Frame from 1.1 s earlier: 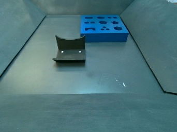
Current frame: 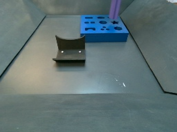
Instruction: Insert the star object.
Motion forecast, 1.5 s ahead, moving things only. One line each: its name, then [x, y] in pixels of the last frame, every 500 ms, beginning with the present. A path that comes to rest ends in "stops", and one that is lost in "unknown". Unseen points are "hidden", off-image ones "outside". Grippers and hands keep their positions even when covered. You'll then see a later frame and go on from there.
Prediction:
purple star-shaped peg: [115, 9] [117, 11] [118, 11] [120, 12]

